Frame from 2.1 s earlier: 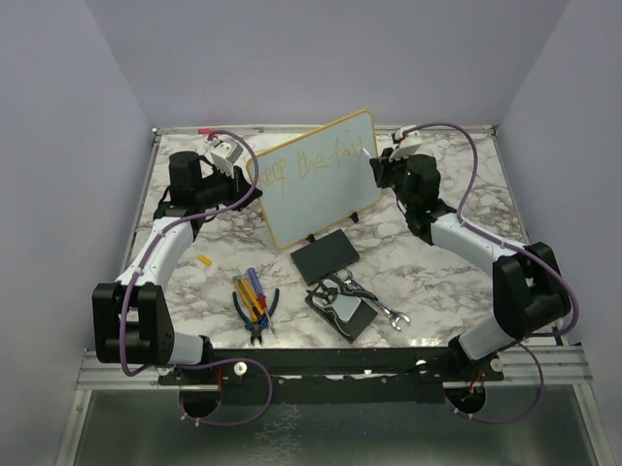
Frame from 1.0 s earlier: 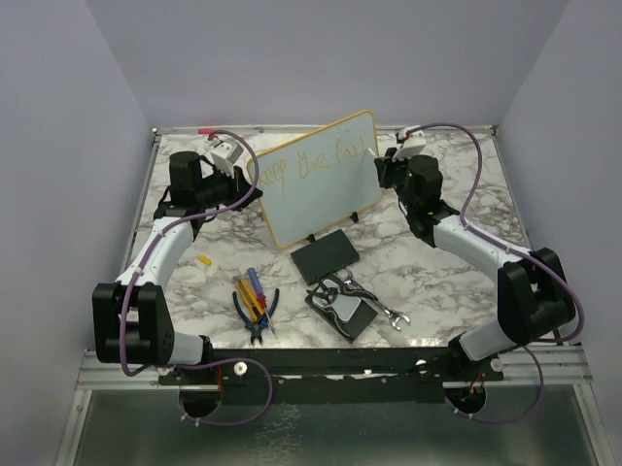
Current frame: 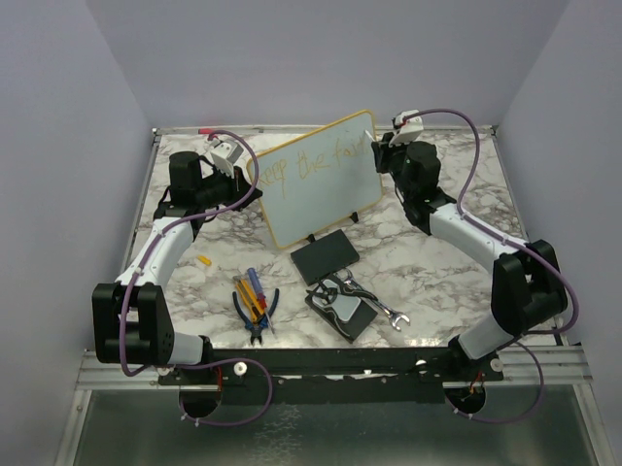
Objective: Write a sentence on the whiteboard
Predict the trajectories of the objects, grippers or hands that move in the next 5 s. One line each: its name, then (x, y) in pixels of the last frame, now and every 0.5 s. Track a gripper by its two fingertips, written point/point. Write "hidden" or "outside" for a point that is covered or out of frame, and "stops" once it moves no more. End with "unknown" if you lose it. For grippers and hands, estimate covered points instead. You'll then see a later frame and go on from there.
yellow-framed whiteboard: (318, 179) (318, 179) (318, 178) (318, 178) (318, 178) (317, 178) (317, 178) (317, 178) (318, 178) (323, 177) (332, 175)
white marker: (373, 141) (375, 152) (375, 156) (376, 150) (376, 148) (377, 151) (378, 155) (382, 159) (393, 166) (395, 178) (377, 197)
robot's left gripper: (259, 190)/(260, 191) (259, 190)/(260, 191) (259, 191)/(260, 191) (259, 191)/(260, 191) (259, 191)/(261, 191) (259, 191)/(261, 191) (259, 191)/(261, 191) (259, 191)/(261, 191) (260, 191)/(261, 191) (265, 190)/(266, 191) (275, 189)/(276, 190)
robot's right gripper: (375, 142)/(377, 142) (375, 153)/(377, 153) (375, 159)/(377, 158) (376, 151)/(378, 151) (379, 147)/(381, 147) (379, 146)/(381, 146) (379, 159)/(380, 158) (379, 159)/(381, 159) (398, 163)/(399, 163) (399, 179)/(401, 179) (381, 203)/(382, 202)

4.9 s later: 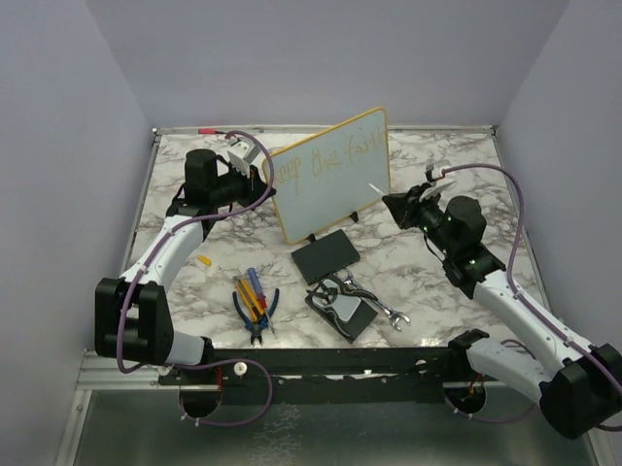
white marker: (382, 194) (357, 209) (321, 234) (317, 224) (315, 218) (312, 215) (308, 215) (309, 220) (313, 224) (315, 231) (313, 234)
robot's right gripper: (385, 196)/(387, 195) (360, 210)/(361, 209) (325, 232)/(326, 231) (320, 225)/(321, 224) (317, 218)/(319, 217) (315, 214)/(316, 214) (310, 214)/(311, 214) (312, 219)/(313, 218) (316, 222)/(317, 222) (319, 227)/(321, 226) (314, 236)/(316, 235)

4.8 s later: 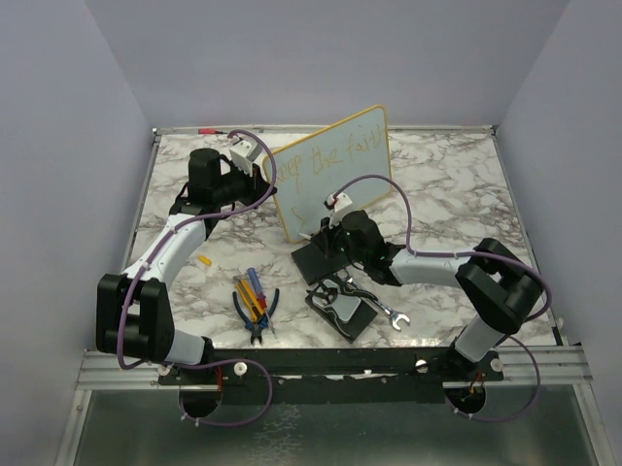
white marker: (312, 238) (315, 227) (317, 219) (318, 218) (320, 217) (326, 206) (319, 202) (319, 210) (320, 220) (324, 224) (324, 219)
robot's right gripper: (314, 236)/(315, 236) (321, 220)/(323, 220) (318, 218)/(320, 218) (318, 218)/(319, 217) (324, 215)/(325, 215) (328, 205)/(330, 205) (319, 201)/(320, 201) (319, 207)/(321, 206) (323, 224)/(324, 223) (326, 223)/(328, 222) (331, 215)/(332, 214)

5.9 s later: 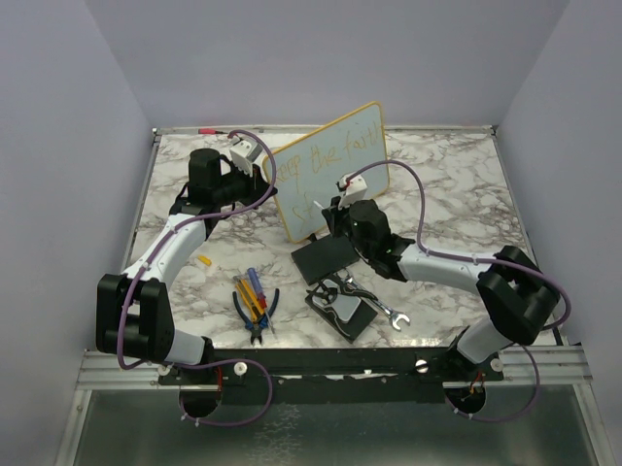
white marker: (324, 210) (324, 209) (324, 209) (324, 211) (327, 216) (327, 214) (327, 210) (330, 204) (334, 202) stops
robot's right gripper: (325, 210)/(326, 209) (325, 208)/(326, 208) (325, 209)/(327, 208) (327, 213)/(329, 212) (329, 215)/(330, 215) (329, 213)/(330, 213) (328, 209)/(330, 209) (333, 204)/(335, 204) stops

